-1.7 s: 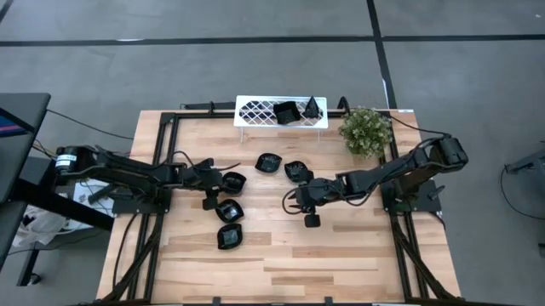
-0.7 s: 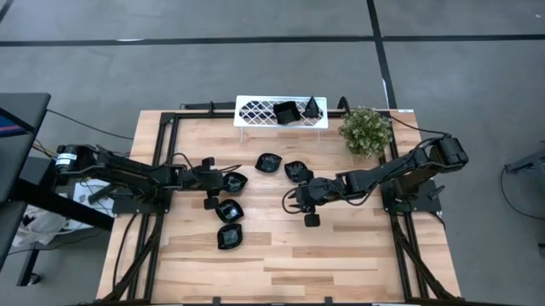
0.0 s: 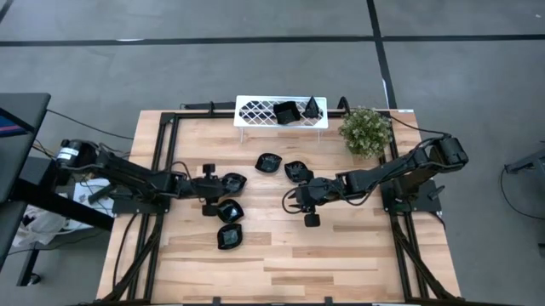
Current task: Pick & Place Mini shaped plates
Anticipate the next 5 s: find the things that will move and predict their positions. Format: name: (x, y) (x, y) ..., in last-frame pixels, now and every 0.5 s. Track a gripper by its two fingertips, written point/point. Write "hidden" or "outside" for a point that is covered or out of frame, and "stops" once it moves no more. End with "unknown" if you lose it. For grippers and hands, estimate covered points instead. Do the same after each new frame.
black leaf-shaped mini plate: (232, 183) (232, 183) (232, 183) (232, 183) (232, 183) (232, 183) (232, 183) (232, 181) (230, 178) (234, 173) (241, 158)
robot's left gripper: (228, 186)/(228, 192) (228, 187)/(228, 194) (227, 191)/(227, 198) (226, 190)/(225, 196) (225, 187)/(225, 194) (225, 187)/(225, 194) (225, 188)/(225, 194) (225, 189)/(225, 192) (225, 190)/(225, 190) (231, 187)/(231, 187) (239, 177)/(239, 177)

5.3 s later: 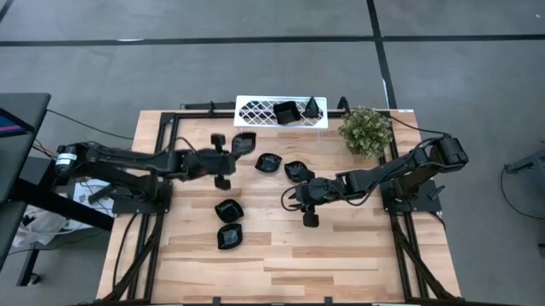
black leaf-shaped mini plate: (244, 144) (246, 109) (254, 107) (258, 107) stops
robot's left gripper: (240, 157)/(240, 157) (242, 125)/(242, 125) (253, 122)/(253, 122) (253, 120)/(253, 120) (253, 119)/(253, 119) (252, 117)/(252, 121) (247, 127)/(248, 131) (234, 185)/(233, 189) (235, 195)/(234, 198) stops
robot's right gripper: (288, 206)/(288, 200) (288, 206)/(288, 200) (288, 208)/(288, 202) (289, 209)/(289, 203) (289, 209)/(289, 203) (289, 209)/(289, 203) (289, 209)/(289, 203) (289, 209)/(289, 202) (288, 187)/(291, 181) (301, 178)/(305, 174) (328, 162)/(333, 159)

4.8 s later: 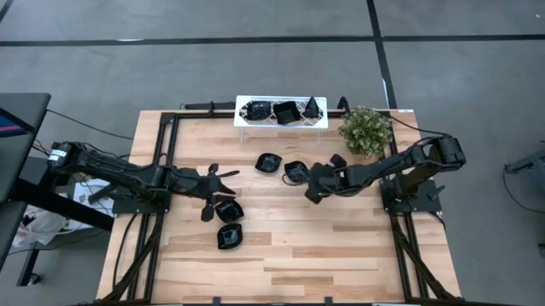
black leaf-shaped mini plate: (296, 172) (296, 172) (296, 172) (296, 172) (296, 173) (295, 174) (294, 176) (291, 178) (282, 178) (274, 174) (271, 165)
robot's left gripper: (235, 194)/(235, 198) (236, 195)/(235, 198) (237, 194)/(236, 198) (237, 194)/(236, 198) (237, 194)/(236, 198) (237, 194)/(236, 198) (237, 194)/(236, 198) (237, 194)/(236, 198) (238, 191)/(237, 194) (240, 178)/(240, 181) (240, 170)/(241, 177)
robot's right gripper: (312, 176)/(316, 170) (328, 167)/(333, 164) (313, 172)/(317, 169) (304, 173)/(311, 167) (299, 173)/(305, 168) (300, 172)/(303, 169) (301, 171)/(301, 170) (298, 172)/(298, 171) (291, 173)/(291, 173) (279, 165)/(279, 165) (277, 160)/(277, 160)

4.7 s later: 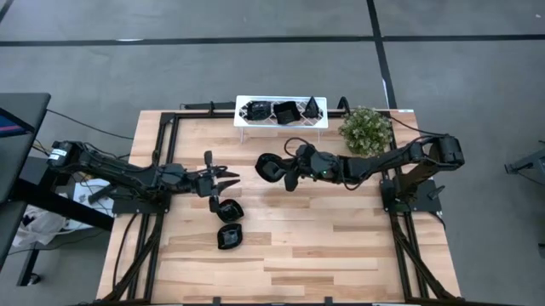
black leaf-shaped mini plate: (272, 169) (270, 161) (269, 154) (268, 152) (266, 153) (265, 153) (264, 153) (263, 152) (260, 144) (257, 134) (255, 124)
robot's left gripper: (240, 176)/(240, 180) (244, 163)/(246, 171) (255, 159)/(255, 164) (258, 155)/(258, 159) (260, 157)/(259, 161) (260, 158)/(260, 162) (260, 160)/(260, 162) (260, 161)/(260, 162) (260, 160)/(260, 161) (258, 157)/(258, 158) (256, 137)/(256, 138)
robot's right gripper: (277, 162)/(277, 162) (277, 158)/(277, 158) (277, 146)/(277, 146) (276, 147)/(276, 147) (274, 149)/(274, 149) (274, 149)/(274, 149) (274, 149)/(274, 148) (273, 147)/(273, 146) (268, 151)/(270, 146) (272, 156)/(276, 146) (290, 149)/(294, 138)

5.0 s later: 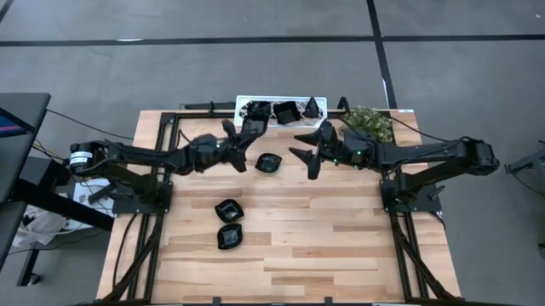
black leaf-shaped mini plate: (255, 124) (256, 118) (257, 111) stops
robot's left gripper: (256, 137)/(256, 138) (254, 112)/(255, 113) (261, 117)/(261, 117) (258, 114)/(259, 116) (260, 115)/(261, 119) (259, 117)/(261, 122) (239, 154)/(241, 160) (222, 201)/(221, 206) (221, 199)/(222, 204) (220, 204)/(220, 208) (219, 205)/(219, 209)
robot's right gripper: (290, 149)/(294, 138) (285, 155)/(290, 144) (285, 154)/(291, 143) (285, 154)/(291, 143) (285, 154)/(291, 143) (285, 167)/(289, 153) (292, 182)/(296, 169) stops

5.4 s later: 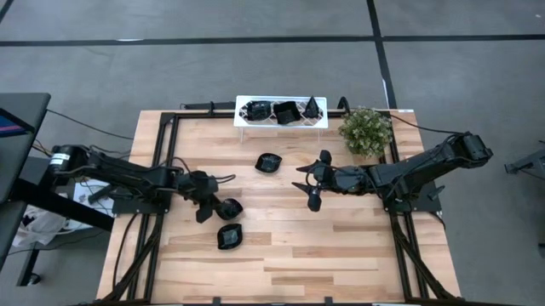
black leaf-shaped mini plate: (229, 209) (230, 210) (230, 211) (231, 211) (231, 211) (231, 211) (230, 211) (231, 207) (233, 199) (237, 185) (247, 152)
robot's left gripper: (220, 204)/(220, 208) (219, 199)/(219, 203) (219, 200)/(219, 205) (221, 201)/(221, 206) (222, 204)/(222, 208) (223, 205)/(223, 209) (223, 206)/(223, 209) (223, 208)/(223, 208) (225, 204)/(225, 204) (229, 180)/(229, 180) (231, 143)/(231, 143)

